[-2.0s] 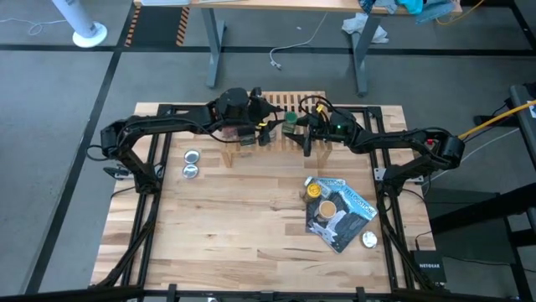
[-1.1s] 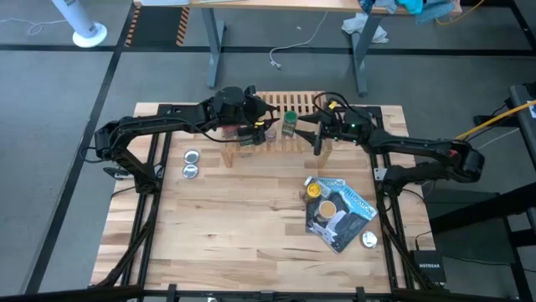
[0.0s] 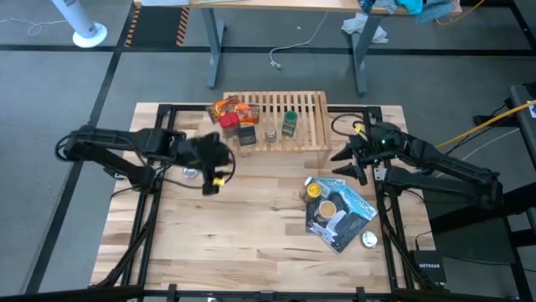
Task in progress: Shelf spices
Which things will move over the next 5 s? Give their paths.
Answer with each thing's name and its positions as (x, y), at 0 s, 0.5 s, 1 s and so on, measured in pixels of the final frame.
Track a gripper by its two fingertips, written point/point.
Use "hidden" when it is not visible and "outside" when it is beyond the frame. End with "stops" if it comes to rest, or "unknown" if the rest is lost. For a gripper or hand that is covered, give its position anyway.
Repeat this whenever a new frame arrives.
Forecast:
robot's left gripper: (233, 161)/(234, 170) (242, 200)/(243, 210) (264, 205)/(266, 214) (277, 195)/(279, 203) (281, 194)/(283, 202) (289, 198)/(291, 206) (296, 192)/(298, 200) stops
robot's right gripper: (332, 171)/(331, 160) (331, 185)/(331, 171) (329, 192)/(329, 178) (325, 194)/(325, 181) (323, 196)/(323, 182) (322, 195)/(321, 182) (318, 197)/(318, 183) (313, 199)/(313, 185) (311, 199)/(311, 186) stops

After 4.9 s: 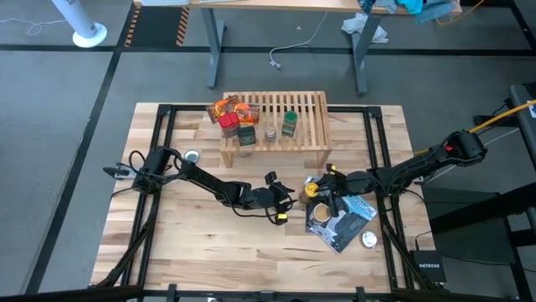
yellow-lidded spice jar: (309, 192) (310, 186) (316, 168) (320, 148) (319, 134) (313, 131) stops
robot's left gripper: (294, 191)/(297, 199) (289, 195)/(292, 203) (284, 203)/(286, 211) (284, 207)/(285, 215) stops
robot's right gripper: (308, 197)/(308, 187) (309, 191)/(309, 180) (314, 175)/(316, 163) (320, 152)/(323, 139) (318, 139)/(320, 127) (311, 134)/(311, 123) (310, 133)/(310, 123) (309, 130)/(311, 117) (310, 132)/(312, 118) (320, 125)/(323, 110) (342, 153)/(343, 141)

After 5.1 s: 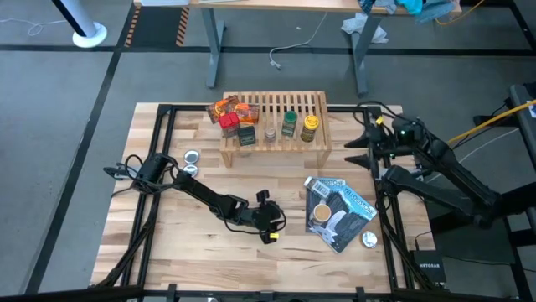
robot's left gripper: (283, 211)/(285, 220) (285, 211)/(287, 219) (286, 208)/(287, 216) (286, 208)/(287, 216) (285, 208)/(287, 216) (286, 208)/(287, 216) (290, 207)/(291, 216) (294, 204)/(295, 213) stops
robot's right gripper: (344, 159)/(345, 147) (345, 159)/(344, 147) (354, 148)/(352, 134) (342, 163)/(336, 150) (329, 197)/(325, 182) (335, 210)/(335, 195) (331, 219)/(335, 205) (325, 224)/(329, 211) (320, 227)/(324, 213) (319, 226)/(324, 212) (317, 222)/(322, 209)

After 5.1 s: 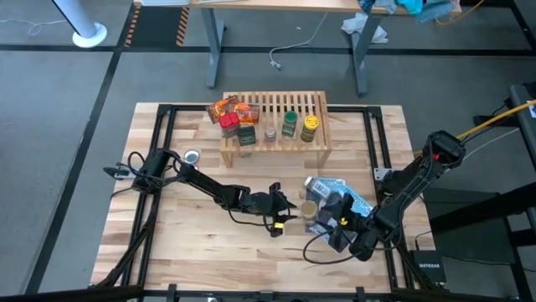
tan-lidded spice jar: (309, 213) (307, 213) (305, 213) (305, 212) (305, 212) (305, 212) (305, 212) (305, 213) (306, 213) (306, 215) (313, 199)
robot's left gripper: (296, 207)/(297, 216) (296, 207)/(297, 216) (296, 207)/(297, 216) (296, 207)/(297, 216) (296, 207)/(297, 215) (296, 207)/(297, 215) (296, 207)/(297, 216) (296, 207)/(297, 215) (296, 207)/(297, 216) (293, 207)/(294, 215) (279, 195)/(280, 204)
robot's right gripper: (316, 221)/(321, 208) (317, 225)/(321, 212) (315, 225)/(321, 210) (308, 223)/(316, 205) (304, 218)/(312, 200) (299, 220)/(306, 201) (299, 223)/(305, 204) (299, 223)/(305, 204) (298, 223)/(303, 206) (298, 222)/(302, 208) (296, 220)/(300, 204)

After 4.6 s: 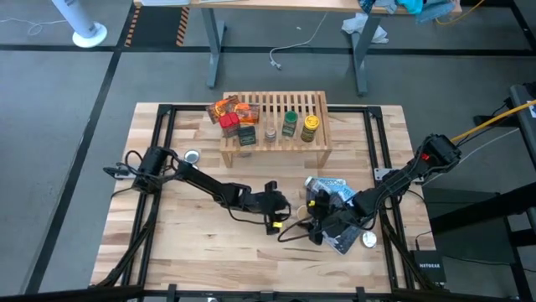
tan-lidded spice jar: (306, 215) (315, 196) (325, 176) (335, 155) (346, 133) (341, 118) (333, 102) (327, 100) (323, 102) (321, 101) (320, 97)
robot's left gripper: (290, 206)/(291, 214) (276, 192)/(277, 201) (249, 180)/(251, 189) (215, 175)/(219, 183) (212, 189)/(216, 197) (219, 194)/(222, 203) stops
robot's right gripper: (297, 223)/(302, 208) (298, 215)/(302, 199) (319, 180)/(325, 164) (338, 153)/(347, 136) (337, 139)/(346, 123) (333, 124)/(340, 109) (325, 103)/(331, 90) (317, 105)/(321, 93) (317, 106)/(321, 95) (313, 107)/(318, 96) (313, 101)/(317, 90)

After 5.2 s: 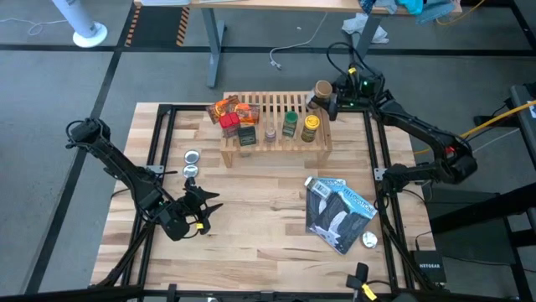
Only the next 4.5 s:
tan-lidded spice jar: (319, 95) (300, 95) stops
robot's right gripper: (312, 99)/(316, 88) (293, 98)/(296, 87) (292, 101)/(295, 91) (294, 100)/(298, 89) (295, 101)/(299, 88) (298, 97)/(303, 83) (319, 94)/(325, 79) (347, 124)/(354, 109) (365, 147)/(369, 135) (369, 150)/(371, 141)

